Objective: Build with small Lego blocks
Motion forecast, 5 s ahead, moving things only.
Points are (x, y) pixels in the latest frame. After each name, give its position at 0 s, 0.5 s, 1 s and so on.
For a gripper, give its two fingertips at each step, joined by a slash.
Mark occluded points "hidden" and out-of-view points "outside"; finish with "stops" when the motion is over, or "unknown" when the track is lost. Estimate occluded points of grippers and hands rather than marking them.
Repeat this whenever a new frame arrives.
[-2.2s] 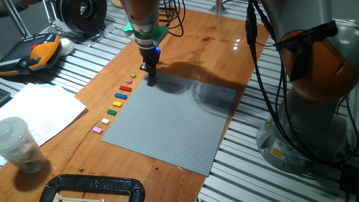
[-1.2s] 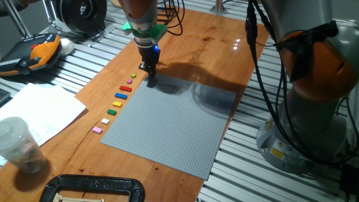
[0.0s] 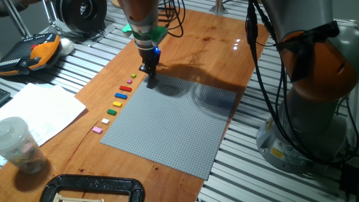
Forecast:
gripper: (152, 75)/(153, 74) (152, 76)/(153, 74) (151, 77)/(154, 73) (151, 77)/(155, 72) (151, 75)/(154, 71) (149, 76)/(153, 71) (149, 75)/(151, 73) (151, 74)/(152, 72) (151, 74)/(153, 72) (147, 72)/(148, 70) (140, 76)/(144, 72)

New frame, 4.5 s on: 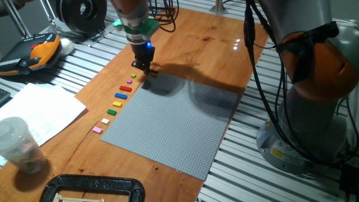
lime green Lego brick: (134, 75) (134, 75) (134, 75) (134, 75) (134, 75) (134, 75) (135, 75) (136, 74) (142, 75) (147, 77) (149, 78)
gripper: (147, 72)/(148, 70) (140, 76)/(144, 72) (136, 77)/(140, 73) (134, 76)/(138, 72) (133, 77)/(137, 73) (133, 77)/(137, 73) (134, 76)/(136, 74) (136, 74)/(138, 72) (141, 74)/(143, 71) (146, 75)/(148, 73) (149, 77)/(151, 75)

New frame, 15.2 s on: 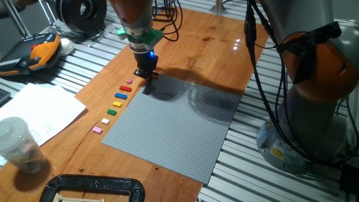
gripper: (150, 81)/(150, 81) (147, 79)/(149, 77) (146, 79)/(148, 78) (145, 80)/(147, 78) (146, 79)/(147, 78) (147, 79)/(148, 78) (143, 78)/(145, 77) (137, 82)/(140, 79) stops

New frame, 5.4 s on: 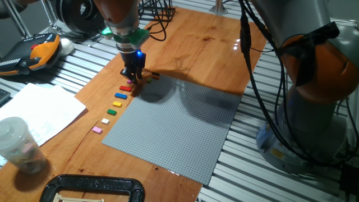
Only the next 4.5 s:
gripper: (135, 82)/(139, 77) (133, 81)/(137, 77) (130, 81)/(134, 76) (129, 82)/(133, 78) (129, 82)/(133, 78) (128, 82)/(132, 78) (129, 81)/(131, 79) (130, 81)/(132, 78) (134, 79)/(136, 77) (139, 81)/(141, 78)

